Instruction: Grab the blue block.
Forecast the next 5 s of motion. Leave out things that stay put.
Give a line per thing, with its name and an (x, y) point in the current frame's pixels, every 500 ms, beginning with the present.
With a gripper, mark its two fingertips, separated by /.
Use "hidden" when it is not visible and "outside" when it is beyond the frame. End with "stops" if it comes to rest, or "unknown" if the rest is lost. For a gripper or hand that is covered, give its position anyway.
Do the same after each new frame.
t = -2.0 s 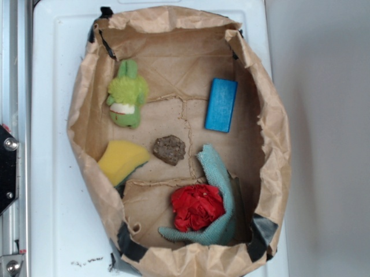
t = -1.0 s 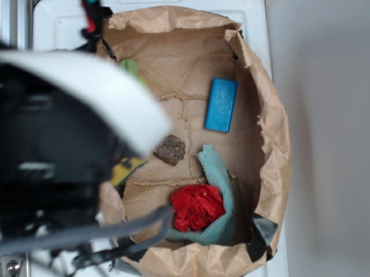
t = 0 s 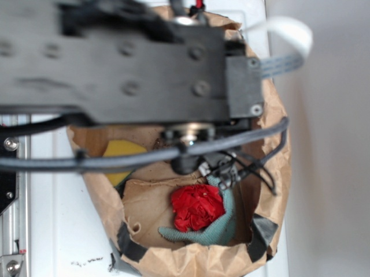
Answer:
robot's right gripper: (217, 66)/(256, 118) (215, 65)/(259, 110) (216, 66)/(260, 111) (217, 84)/(258, 122) (225, 91)/(263, 128) (238, 85)/(280, 117) (245, 79)/(289, 105) (237, 84)/(281, 110) (237, 77)/(277, 104) (244, 79)/(269, 96) (236, 74)/(278, 102)

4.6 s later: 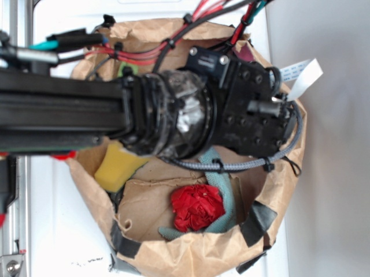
blue block: hidden hidden hidden hidden hidden (221, 105) (221, 105) hidden (232, 104) (233, 104) (228, 106)
robot's right gripper: (243, 78)/(270, 96) (236, 74)/(278, 102) (230, 76)/(271, 106) (219, 80)/(262, 111) (220, 77)/(265, 105) (228, 78)/(275, 104) (239, 91)/(285, 114) (248, 103)/(292, 126) (259, 109)/(289, 128) (257, 112)/(282, 132) (239, 121)/(251, 142)

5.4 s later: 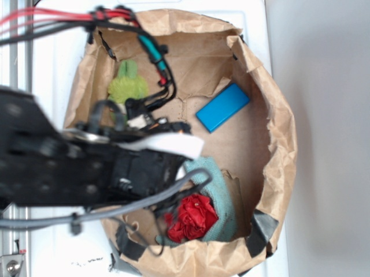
blue block: (223, 107) (223, 107) (223, 107) hidden (223, 107) (223, 107) (223, 107) (221, 107) (218, 107) (190, 122) (173, 143)
robot's right gripper: (215, 138)/(221, 153) (229, 123)/(238, 143) (239, 91)/(265, 134) (236, 77)/(262, 120) (238, 65)/(265, 107) (243, 68)/(271, 108) (250, 83)/(278, 121) (249, 89)/(269, 117) (244, 90)/(263, 119) (223, 98)/(237, 136) (216, 121)/(222, 167)

